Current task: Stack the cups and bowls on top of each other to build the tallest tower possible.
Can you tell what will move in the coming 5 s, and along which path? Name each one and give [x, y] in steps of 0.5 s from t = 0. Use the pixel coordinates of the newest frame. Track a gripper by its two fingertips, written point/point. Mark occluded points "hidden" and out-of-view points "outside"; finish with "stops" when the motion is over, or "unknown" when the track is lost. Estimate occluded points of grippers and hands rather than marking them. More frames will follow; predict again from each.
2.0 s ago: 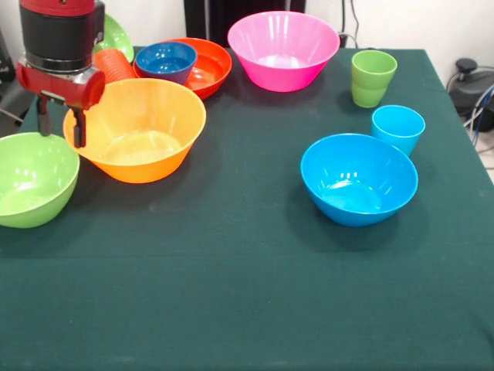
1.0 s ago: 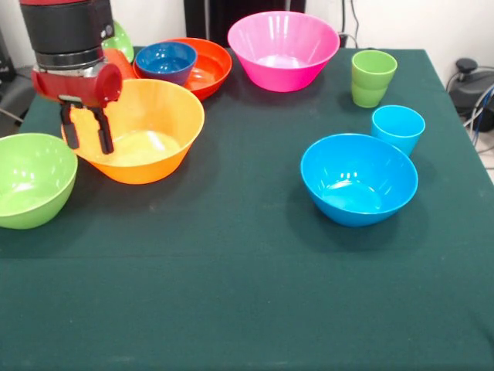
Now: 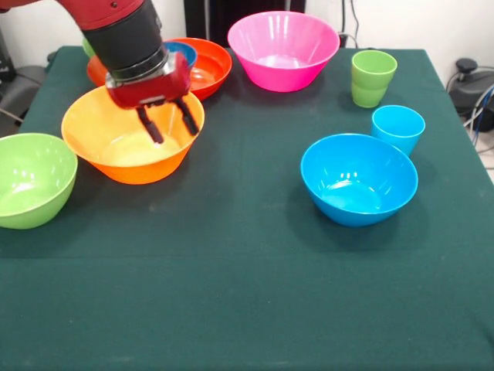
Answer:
large yellow-orange bowl: [133, 130] [133, 130] [133, 130] [133, 130] [133, 130] [131, 129] [126, 127] [123, 123] [115, 112] [99, 79] [77, 33]
gripper: [193, 134]/[167, 140] [197, 112]/[172, 122] [174, 123]/[146, 130] [201, 135]/[171, 140] [214, 135]/[184, 137] [200, 156]/[173, 157] [193, 153]/[179, 154] [192, 153]/[180, 154] [180, 132]/[180, 132] [170, 73]/[170, 73] [155, 46]/[155, 46]

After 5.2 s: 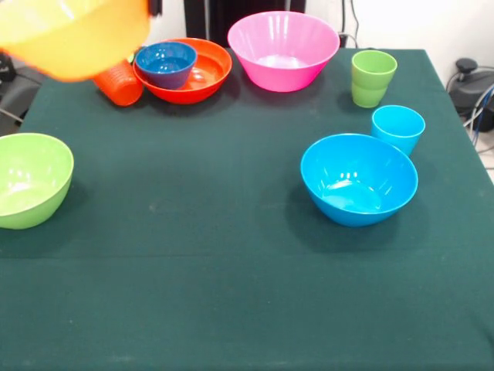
large yellow-orange bowl: [68, 15] [91, 3] [99, 5] [108, 7] [141, 6] [144, 8] [145, 14] [118, 11] [93, 8] [109, 4] [123, 2]
gripper: [151, 23]/[151, 23] outside outside outside outside outside outside outside outside outside outside

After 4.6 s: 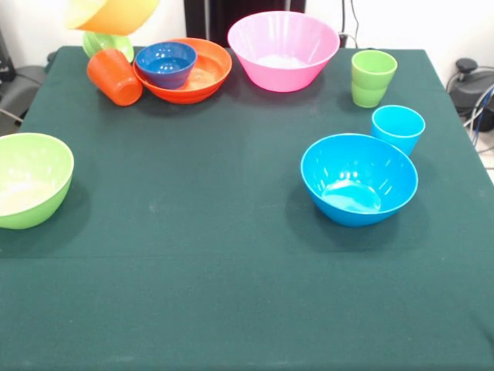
large yellow-orange bowl: [113, 3] [125, 2] [130, 2] [129, 2] [130, 2] [153, 11] [193, 27] [186, 27] [189, 27] [192, 28] [192, 31]

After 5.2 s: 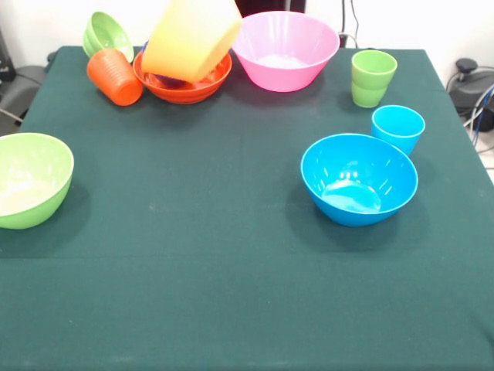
large yellow-orange bowl: [191, 32] [174, 45] [173, 45] [172, 46] [171, 47] [171, 47] [171, 47] [170, 46] [159, 40] [161, 47] [161, 47]
orange ribbed cup: [115, 77] [94, 83] [72, 92] [53, 101] [32, 114] [20, 124] [22, 122] [31, 115] [36, 111] [29, 116] [30, 115]
shallow red-orange bowl: [183, 70] [164, 65] [161, 64] [161, 64] [161, 64] [161, 64] [161, 64] [161, 64] [157, 63] stops
small dark blue bowl: [169, 63] [148, 41] [147, 41] stops
gripper: outside [220, 12]/[194, 13] [216, 47]/[191, 48] [207, 65]/[182, 65] [208, 66]/[183, 67] [208, 67]/[183, 67] [208, 67]/[184, 67] [200, 65]/[175, 65] [181, 47]/[156, 45] [167, 11]/[140, 7] [163, 0]/outside

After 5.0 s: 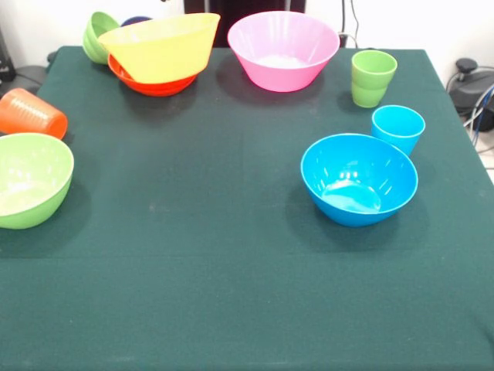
large yellow-orange bowl: [161, 47] [161, 47] [159, 41] [155, 33] [155, 32] [160, 30] stops
gripper: [163, 0]/outside [160, 7]/[133, 4] [140, 58]/[118, 57] [136, 76]/[117, 75] [145, 82]/[124, 82] [143, 81]/[120, 81] [156, 76]/[130, 77] [193, 83]/[166, 85] [245, 85]/[218, 86] [242, 84]/[215, 80] [208, 82]/[181, 75]

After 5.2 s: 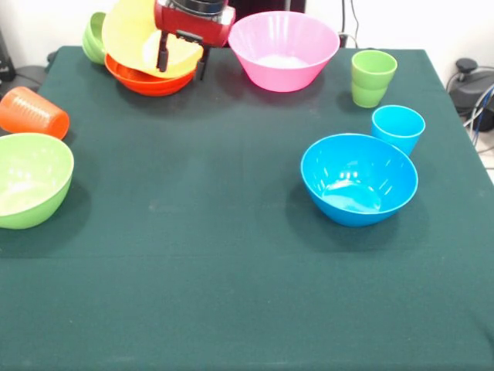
large green bowl: [15, 180] [15, 180] [15, 180] [15, 180] [15, 180] [15, 180] [23, 177] [53, 164] [61, 162] stops
gripper: [198, 81]/[171, 73] [185, 95]/[159, 88] [151, 127]/[129, 122] [140, 129]/[116, 131] [122, 137]/[93, 140] [112, 145]/[82, 148] [103, 170]/[74, 175] [116, 177]/[90, 184] [114, 184]/[114, 184] [115, 184]/[115, 184] [128, 180]/[101, 188]

